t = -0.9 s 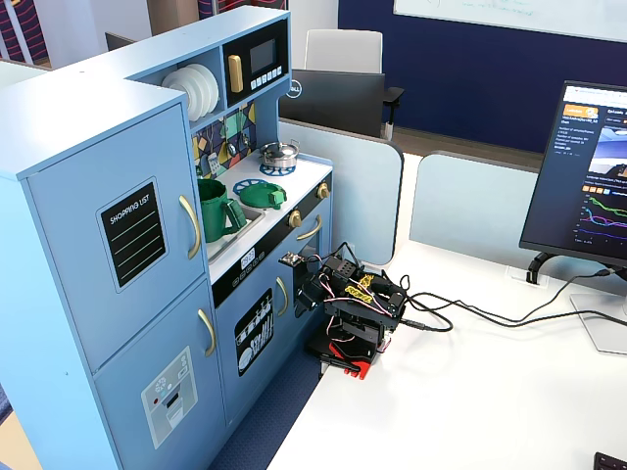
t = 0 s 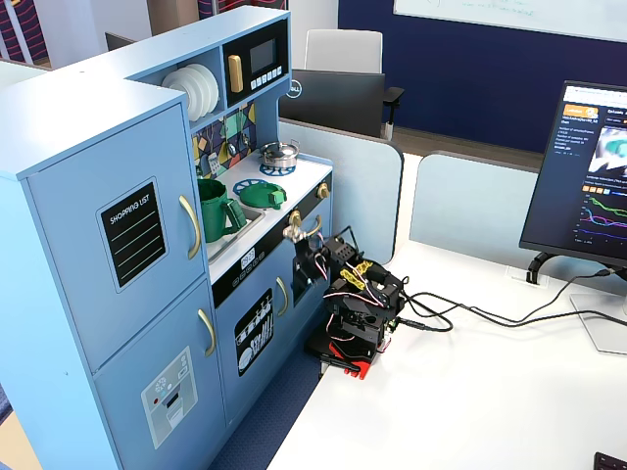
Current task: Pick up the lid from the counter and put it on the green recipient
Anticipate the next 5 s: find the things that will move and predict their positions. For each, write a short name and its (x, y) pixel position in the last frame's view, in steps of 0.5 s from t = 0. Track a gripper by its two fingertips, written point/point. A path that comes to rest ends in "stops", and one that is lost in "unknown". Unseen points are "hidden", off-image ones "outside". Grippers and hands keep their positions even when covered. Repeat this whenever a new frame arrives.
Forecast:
green lid: (263, 196) (263, 196) (263, 196) (263, 196) (263, 196) (252, 182) (238, 169) (217, 166) (210, 182) (207, 182) (207, 186)
black robot gripper: (294, 301)/(297, 298) (282, 257)/(285, 254) (269, 212)/(272, 210) (263, 204)/(268, 201) (260, 198)/(272, 193) (255, 183)/(265, 178) (247, 169)/(256, 165) (229, 166)/(238, 162) (219, 179)/(228, 174) (217, 180)/(226, 174) (213, 184)/(224, 176)

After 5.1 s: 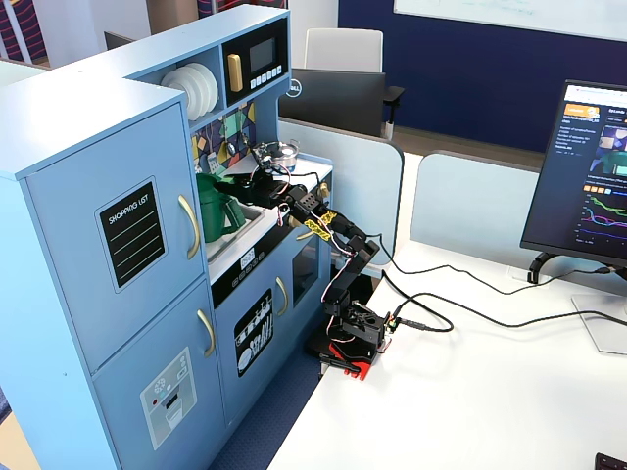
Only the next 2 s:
black robot gripper: (213, 185)/(223, 176) (239, 223)/(246, 217) (265, 262)/(269, 258) (288, 301)/(291, 298) (296, 317)/(299, 314)

